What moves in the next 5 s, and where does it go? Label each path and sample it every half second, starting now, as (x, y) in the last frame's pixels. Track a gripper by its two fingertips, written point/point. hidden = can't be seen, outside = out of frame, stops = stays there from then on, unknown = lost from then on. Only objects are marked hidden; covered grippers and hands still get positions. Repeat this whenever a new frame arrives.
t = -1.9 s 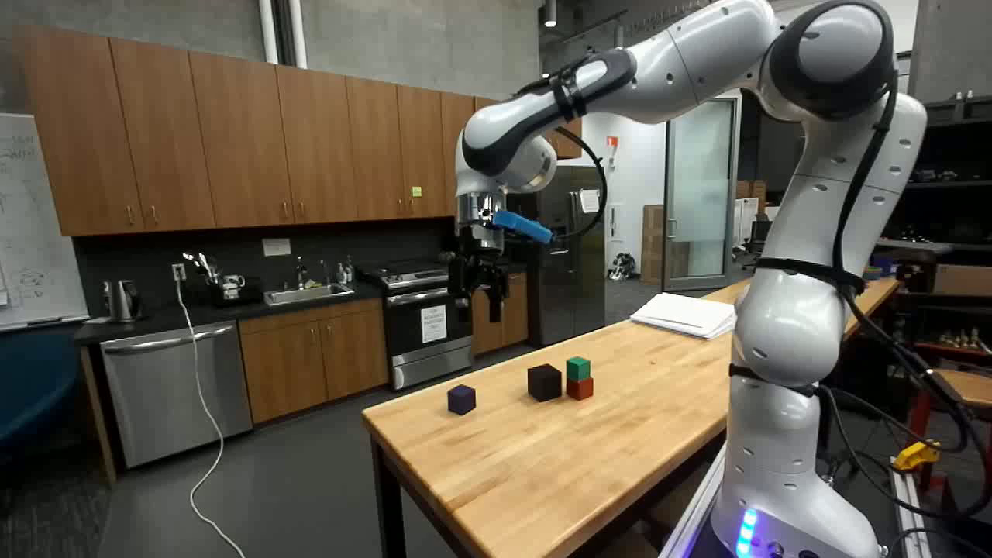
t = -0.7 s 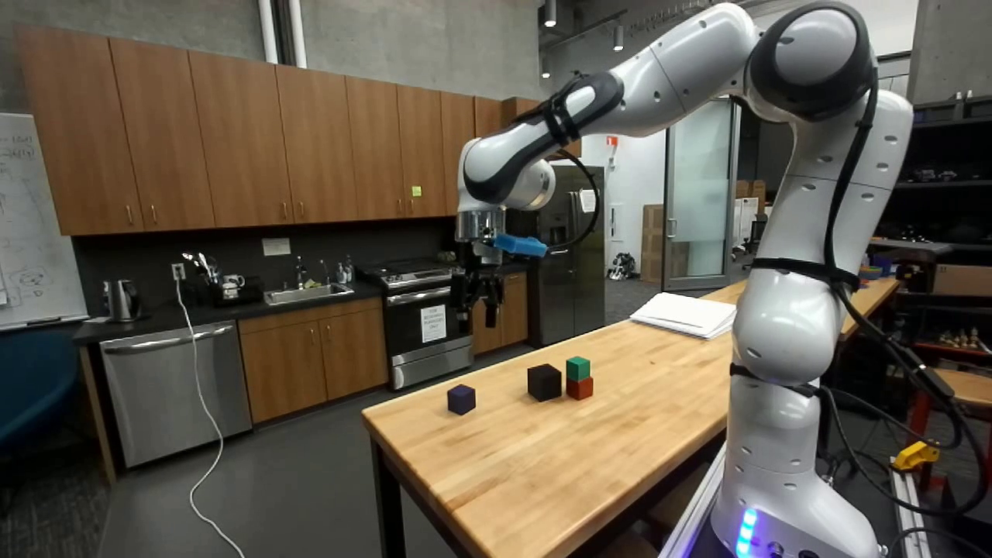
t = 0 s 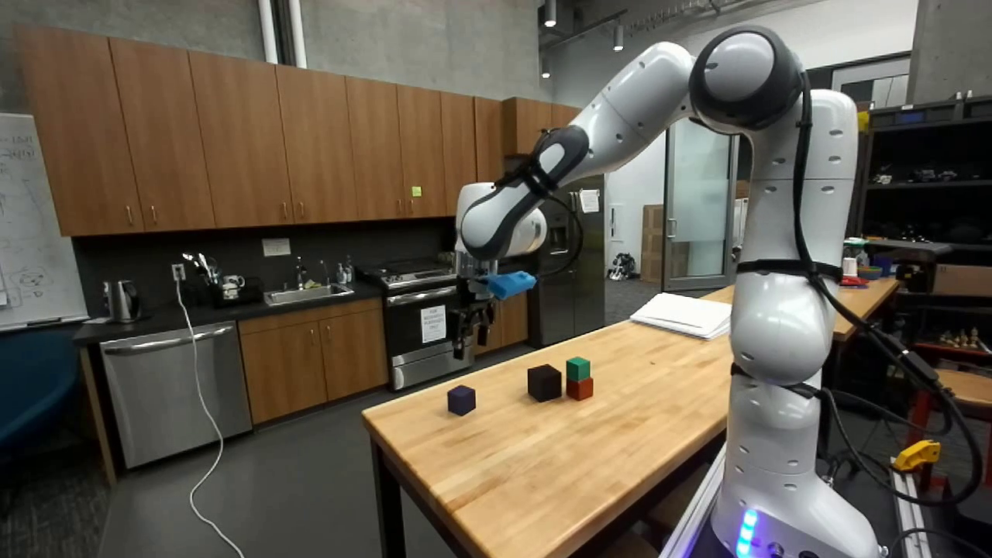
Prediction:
purple cube: (462, 400) (462, 400) (462, 400) (462, 400) (462, 400) (462, 400) (461, 397) (472, 368) (500, 348) (526, 341) (537, 348)
gripper: (482, 346)/(460, 359) (487, 366)/(466, 383) (483, 383)/(459, 400) (476, 383)/(451, 398) (478, 383)/(454, 398) (476, 389)/(456, 402) (472, 391)/(458, 400) (480, 365)/(465, 371) (510, 341)/(495, 346) (537, 337)/(522, 342) (548, 346)/(533, 351)

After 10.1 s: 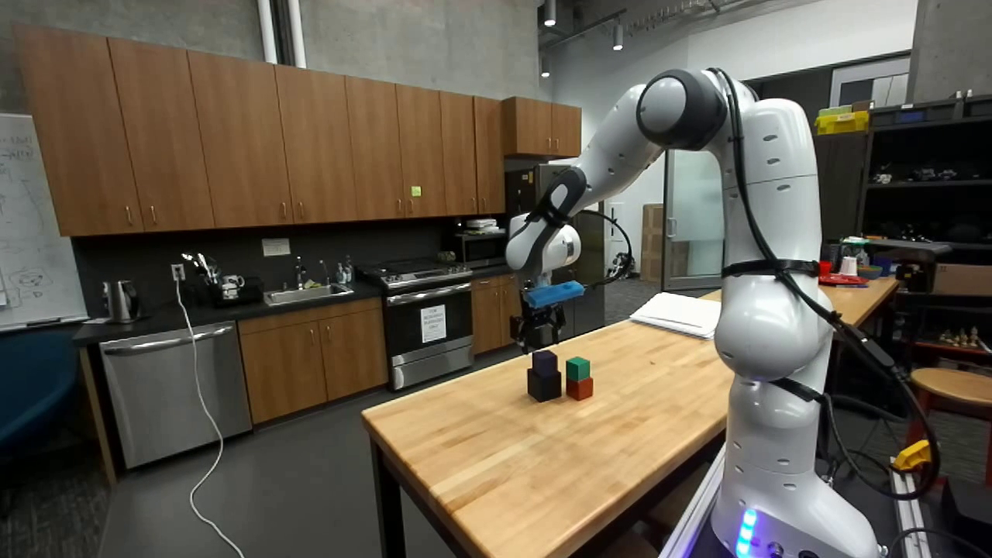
gripper: (556, 344)/(528, 354) (556, 343)/(528, 351) (573, 349)/(544, 357) (605, 356)/(578, 365) (605, 357)/(579, 367) (608, 373)/(582, 384) (614, 381)/(589, 393) (611, 391)/(586, 403) stops

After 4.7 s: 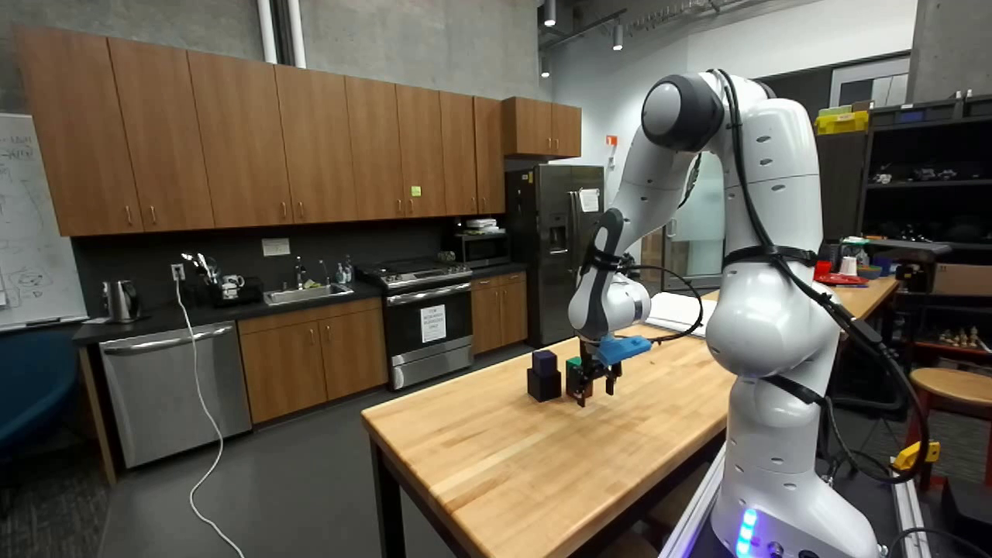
gripper: (609, 395)/(583, 406) (608, 393)/(582, 404) (609, 392)/(583, 403) (606, 394)/(580, 404) (602, 391)/(576, 401) (598, 392)/(573, 401) (597, 390)/(573, 399) (589, 394)/(575, 400) stops

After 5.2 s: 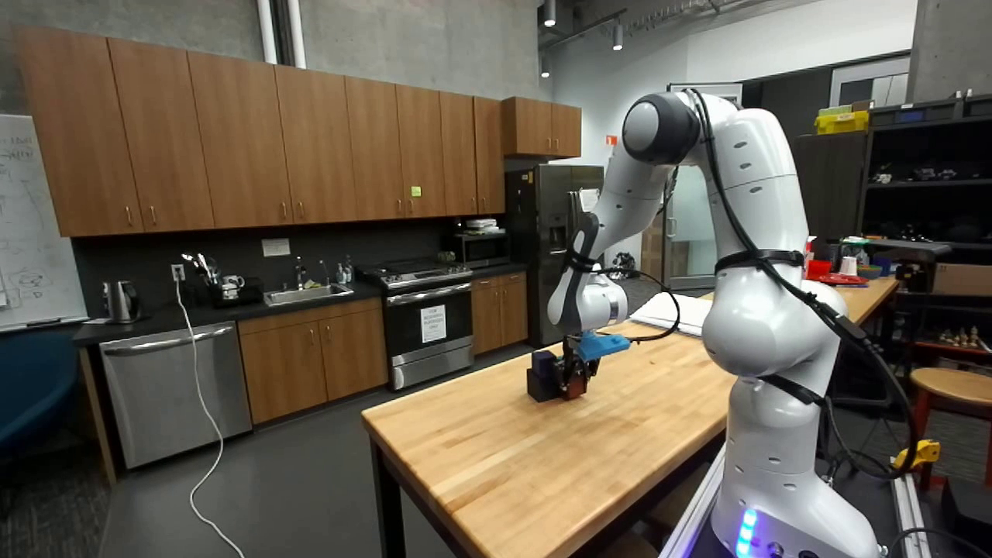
red cube: (572, 386) (576, 383) (577, 377) (575, 367) (571, 355) (567, 343) (561, 331) (555, 328) (547, 333) (545, 336) (543, 339)
green cube: (567, 367) (571, 365) (571, 358) (568, 348) (565, 337) (562, 326) (557, 313) (550, 310) (542, 314) (540, 317) (538, 321)
gripper: (583, 392)/(567, 397) (589, 389)/(573, 394) (587, 384)/(571, 389) (586, 373)/(570, 377) (582, 363)/(566, 367) (578, 351)/(562, 355) (570, 337)/(554, 341) (564, 334)/(548, 338) (555, 341)/(539, 345) (554, 344)/(539, 349) (551, 349)/(537, 353)

